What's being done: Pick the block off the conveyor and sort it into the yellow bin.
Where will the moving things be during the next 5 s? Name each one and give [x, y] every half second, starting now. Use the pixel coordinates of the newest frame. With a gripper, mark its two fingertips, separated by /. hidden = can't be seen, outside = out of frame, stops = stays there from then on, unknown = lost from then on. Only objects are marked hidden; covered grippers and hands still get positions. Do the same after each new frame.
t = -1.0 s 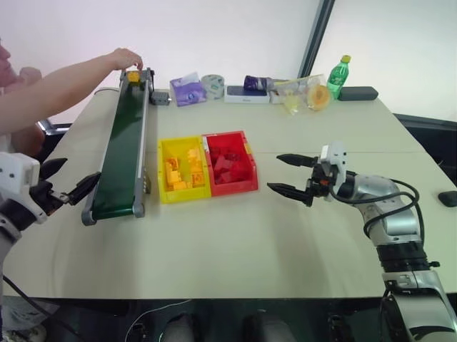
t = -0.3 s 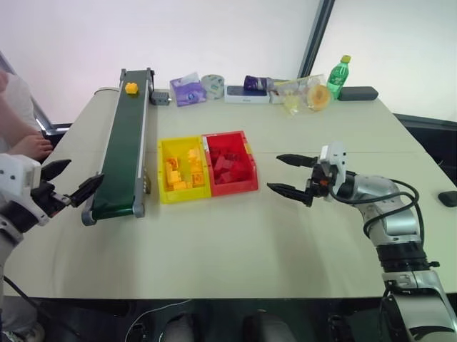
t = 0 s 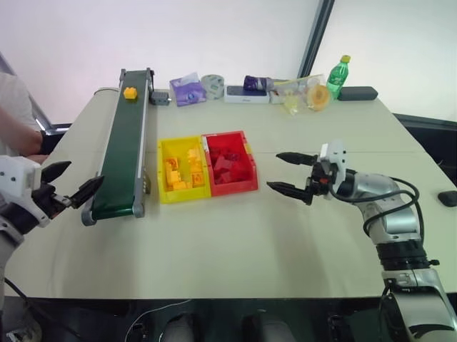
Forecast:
yellow toy block: [130, 93] [128, 104] [126, 115] [123, 128] [121, 143] [119, 159] [114, 177] [115, 172] [154, 147] [172, 159] [182, 173]
left gripper: [71, 162]/[104, 176] [75, 166]/[108, 177] [79, 168]/[110, 180] [77, 165]/[118, 167] [81, 165]/[122, 167] [85, 167]/[126, 170] [99, 176]/[125, 177] [103, 172]/[125, 172] [144, 146]/[162, 148] [154, 141]/[176, 144] [152, 133]/[181, 137]

